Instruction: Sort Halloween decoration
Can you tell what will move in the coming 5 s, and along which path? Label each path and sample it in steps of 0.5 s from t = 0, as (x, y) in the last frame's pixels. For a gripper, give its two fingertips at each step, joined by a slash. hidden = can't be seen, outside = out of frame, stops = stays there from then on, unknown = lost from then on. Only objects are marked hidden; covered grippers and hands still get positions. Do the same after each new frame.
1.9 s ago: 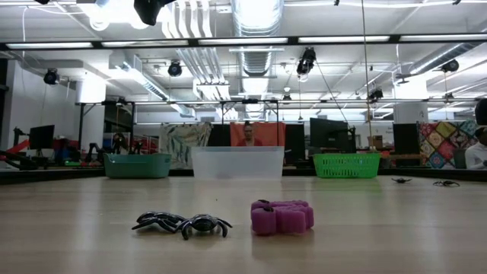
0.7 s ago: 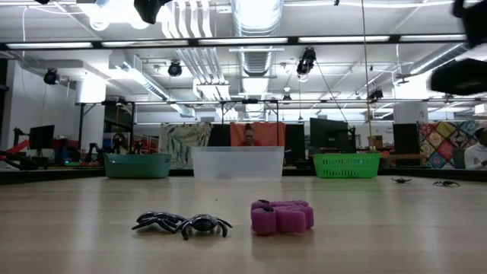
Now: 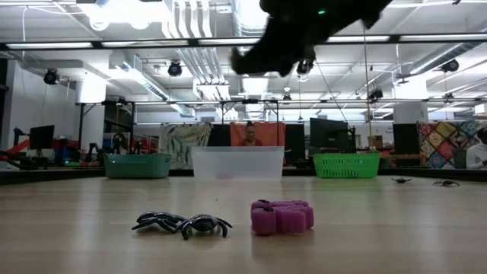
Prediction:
robot's left gripper: outside outside outside outside outside outside outside outside (169, 9)/(169, 9) (178, 74)/(178, 74) (188, 162)/(188, 162)
robot's right gripper: (236, 69)/(237, 72) (181, 79)/(184, 80) (158, 103)/(161, 104) (157, 122)/(161, 123) (156, 124)/(164, 126) (163, 88)/(168, 90) (206, 43)/(208, 47) outside outside (289, 18)/(287, 24) (271, 82)/(270, 87)

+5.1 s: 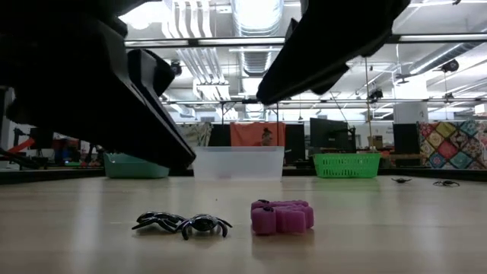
black toy spider: (161, 221) (161, 221) (170, 201) (170, 201) (170, 201) (161, 199) (161, 199) (163, 199) (151, 200) (130, 201) (134, 186)
robot's left gripper: (184, 161)/(184, 161) (164, 201)/(164, 201) (174, 163)/(174, 163) (142, 178)/(142, 178) (143, 205)/(143, 205) (177, 165)/(177, 165) (135, 178)/(135, 178) (146, 202)/(146, 202) (168, 150)/(168, 150) (114, 173)/(114, 173) (124, 205)/(124, 205)
robot's right gripper: (263, 93)/(261, 97) (245, 123)/(244, 127) (230, 109)/(230, 113) (201, 162)/(204, 162) (196, 202)/(199, 200) (184, 196)/(187, 195) (181, 177)/(185, 177) (184, 198)/(188, 197) (172, 175)/(176, 175) (177, 170)/(181, 170) (152, 198)/(157, 199)

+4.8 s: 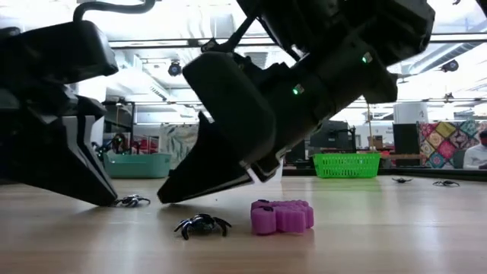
black toy spider: (130, 201) (140, 164) (109, 190) stops
robot's left gripper: (114, 208)/(114, 208) (142, 152)/(142, 152) (130, 83)/(130, 83) (102, 156)/(102, 156) (101, 164)/(101, 164) (113, 164)/(107, 165) (118, 164)/(105, 169) (115, 171)/(102, 175) (116, 171)/(104, 175) (119, 167)/(107, 169) (119, 188)/(106, 195)
robot's right gripper: (164, 194)/(169, 194) (138, 151)/(142, 152) (162, 120)/(166, 122) (174, 135)/(177, 136) (188, 146)/(189, 146) (189, 131)/(190, 132) (187, 90)/(188, 92) (193, 93)/(193, 96) (195, 96)/(195, 98) stops

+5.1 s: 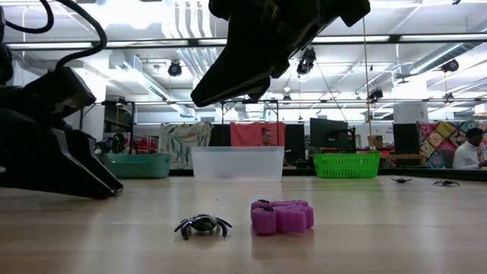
black toy spider: (111, 193) (111, 193) (111, 192) (114, 187) (127, 170) (171, 133) (236, 95) (281, 73) (294, 89) hidden hidden
robot's left gripper: (118, 194)/(108, 201) (116, 198)/(107, 205) (116, 193)/(108, 197) (117, 190)/(111, 193) (127, 176)/(122, 177) (171, 131)/(169, 128) (251, 83)/(255, 80) (278, 75)/(283, 73) (308, 99)/(315, 99) (326, 124)/(332, 125) (326, 131)/(334, 132)
robot's right gripper: (196, 98)/(196, 101) (196, 98)/(196, 101) (198, 96)/(199, 99) (236, 73)/(234, 77) (305, 48)/(302, 52) (342, 27)/(338, 31) (358, 6)/(354, 10) outside outside outside outside

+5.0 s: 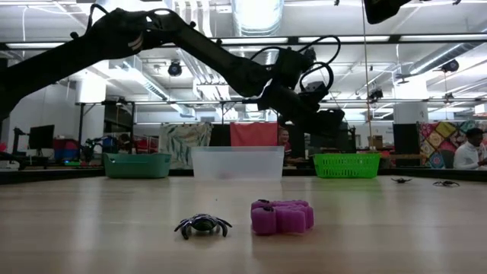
robot's left gripper: (326, 131)/(334, 132) (325, 106)/(338, 107) (303, 42)/(314, 35) (280, 12)/outside (235, 16)/outside (223, 15)/outside (219, 22)/(223, 1) outside outside (219, 14)/(224, 3) (207, 44)/(197, 29)
robot's right gripper: outside outside outside outside outside outside outside/(405, 1) (439, 74)/(441, 83) (416, 151)/(419, 152) (392, 156)/(395, 156) (375, 151)/(379, 153)

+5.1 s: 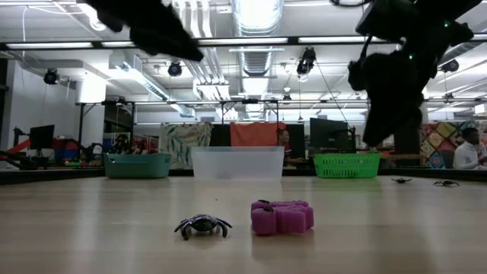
black toy spider: (203, 225) (203, 225) (203, 225) (204, 226) (212, 224) (218, 222) (220, 222) (208, 210) (199, 202) stops
robot's left gripper: (199, 57)/(187, 43) (196, 88)/(182, 70) (192, 142)/(186, 141) (191, 195)/(191, 195) (184, 212)/(184, 212) (203, 134)/(203, 134) (218, 185)/(218, 185) (217, 200)/(217, 200) (196, 142)/(196, 142) (178, 149)/(178, 149) (186, 166)/(186, 166)
robot's right gripper: (367, 143)/(370, 147) (331, 92)/(329, 97) (319, 93)/(317, 98) (314, 86)/(310, 92) (310, 83)/(306, 89) (309, 84)/(306, 89) (310, 84)/(307, 89) (306, 86)/(304, 90) (298, 88)/(296, 92) (267, 93)/(268, 95) (226, 138)/(227, 138)

